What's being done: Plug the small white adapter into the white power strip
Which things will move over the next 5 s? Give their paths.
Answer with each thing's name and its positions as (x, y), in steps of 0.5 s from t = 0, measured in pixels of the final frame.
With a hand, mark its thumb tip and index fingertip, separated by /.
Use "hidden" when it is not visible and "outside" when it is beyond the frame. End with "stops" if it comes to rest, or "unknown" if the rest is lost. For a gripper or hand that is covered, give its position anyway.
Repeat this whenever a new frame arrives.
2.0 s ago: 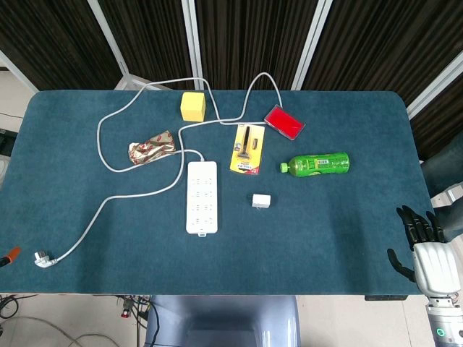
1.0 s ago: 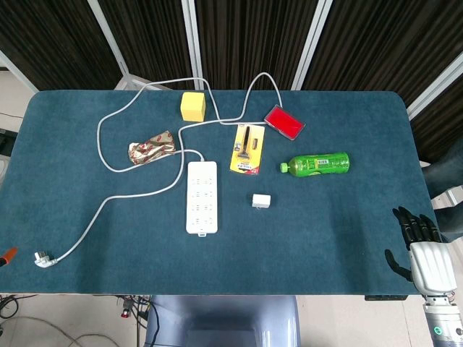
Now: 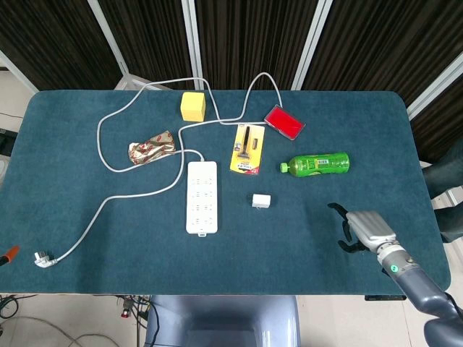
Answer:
small white adapter: (261, 201) (261, 201) (261, 201) (261, 201) (260, 201) (253, 199) (247, 198) stops
right robot hand: (339, 241)/(328, 205) (313, 243)/(301, 210) (294, 237)/(283, 205) (287, 233)/(277, 201) (280, 232)/(269, 200) (272, 231)/(259, 198) (258, 227)/(247, 193) (257, 209)/(251, 174) (251, 208)/(248, 178) (247, 208)/(246, 183) (246, 207)/(246, 186)

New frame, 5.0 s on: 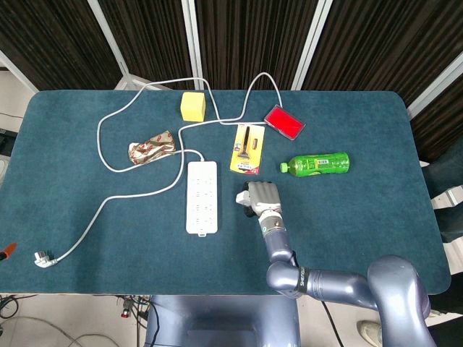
right robot hand: (246, 207)/(246, 186) (245, 205)/(247, 184) (247, 203)/(244, 182) (249, 202)/(242, 181) (235, 189)/(229, 170) (225, 187)/(219, 169) (221, 187)/(215, 169) (216, 192)/(210, 175) (214, 195)/(208, 178) stops

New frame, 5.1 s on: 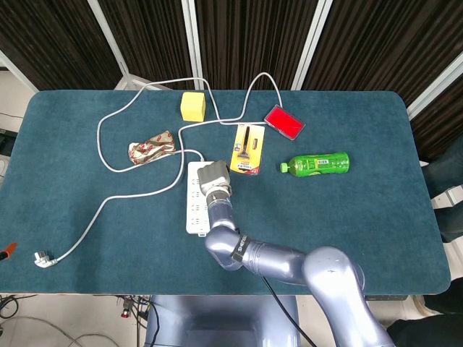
right robot hand: (214, 197)/(209, 179) (214, 197)/(209, 180) (211, 200)/(205, 182) (209, 200)/(204, 182) (208, 200)/(203, 182) (207, 201)/(203, 183) (209, 202)/(204, 183) (210, 202)/(205, 183) (227, 205)/(214, 169) (247, 213)/(229, 169) (245, 230)/(222, 186)

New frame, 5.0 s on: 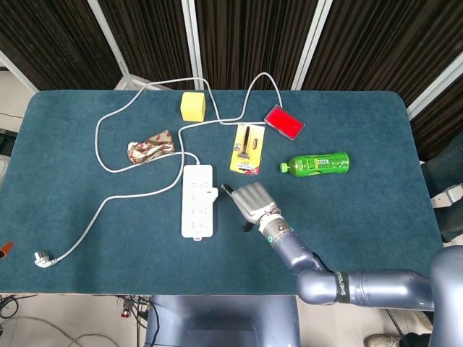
right robot hand: (245, 230)/(222, 186) (236, 232)/(211, 190) (230, 232)/(207, 190) (229, 233)/(206, 191) (226, 232)/(203, 190) (223, 233)/(198, 192) (223, 233)/(199, 190) (225, 233)/(201, 191) stops

